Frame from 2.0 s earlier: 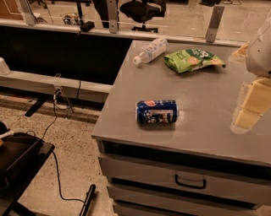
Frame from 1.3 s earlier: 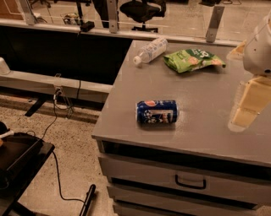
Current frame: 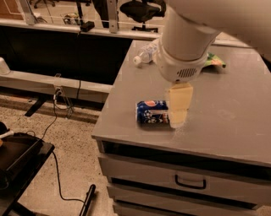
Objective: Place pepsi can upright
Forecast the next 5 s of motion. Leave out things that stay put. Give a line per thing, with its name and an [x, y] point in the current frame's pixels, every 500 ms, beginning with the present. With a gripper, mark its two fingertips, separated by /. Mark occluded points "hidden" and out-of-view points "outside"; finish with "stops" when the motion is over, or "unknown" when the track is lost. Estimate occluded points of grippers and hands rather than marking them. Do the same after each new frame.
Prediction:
blue pepsi can: [157, 112] [157, 112] [157, 112] [157, 112] [157, 112] [157, 112] [157, 112] [158, 109] [157, 106] [158, 101] [165, 92]
robot gripper: [176, 125]/[156, 60] [157, 132]/[142, 66] [142, 135]/[133, 71] [138, 136]/[133, 77] [138, 138]/[135, 80] [141, 135]/[138, 80] [145, 132]/[141, 80] [146, 124]/[145, 92] [145, 118]/[145, 96] [146, 111]/[147, 90] [151, 98]/[152, 77]

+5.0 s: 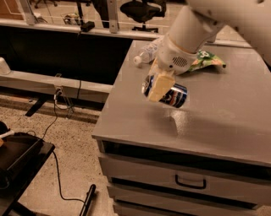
blue pepsi can: [165, 92] [164, 86] [163, 81] [162, 79] [161, 78] [153, 76] [141, 76] [135, 82] [133, 86] [132, 89] [131, 90]
robot gripper: [151, 98]/[152, 77] [151, 88]/[151, 68] [149, 81]/[150, 60] [148, 77]/[150, 57] [147, 76]/[150, 56] [141, 75]/[144, 54] [131, 76]/[134, 55] [126, 82]/[129, 62] [123, 87]/[127, 67] [123, 90]/[126, 69] [122, 92]/[126, 71]

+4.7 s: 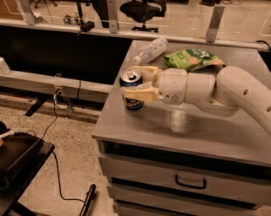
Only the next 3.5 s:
robot gripper: [122, 91]/[126, 70] [121, 92]/[126, 72] [120, 96]/[125, 73] [125, 107]/[133, 63] [128, 110]/[142, 62] [137, 108]/[152, 60] [144, 106]/[160, 58] [151, 104]/[167, 56]

